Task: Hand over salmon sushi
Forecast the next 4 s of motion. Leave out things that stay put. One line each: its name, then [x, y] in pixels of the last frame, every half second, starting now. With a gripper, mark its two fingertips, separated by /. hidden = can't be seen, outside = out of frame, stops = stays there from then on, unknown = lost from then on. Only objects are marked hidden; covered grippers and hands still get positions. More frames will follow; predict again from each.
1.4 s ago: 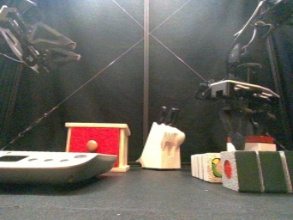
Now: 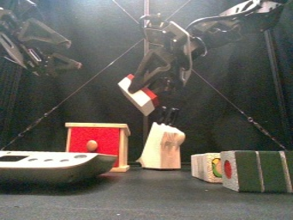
red and white salmon sushi: [138, 95] [119, 95] [119, 95] [119, 94] [119, 95] [119, 96] [120, 101] stops
left gripper: [70, 44]/[81, 66] [92, 62]/[98, 84] [106, 78]/[108, 97] [110, 82]/[111, 97] [111, 84]/[111, 97] [111, 83]/[113, 92] [112, 86]/[113, 96] stops
right gripper: [130, 92]/[143, 95] [111, 93]/[125, 96] [111, 93]/[125, 96] [110, 92]/[124, 95] [111, 93]/[124, 96] [109, 95]/[123, 97] [111, 99]/[125, 101] [110, 99]/[126, 101] [110, 100]/[127, 101]

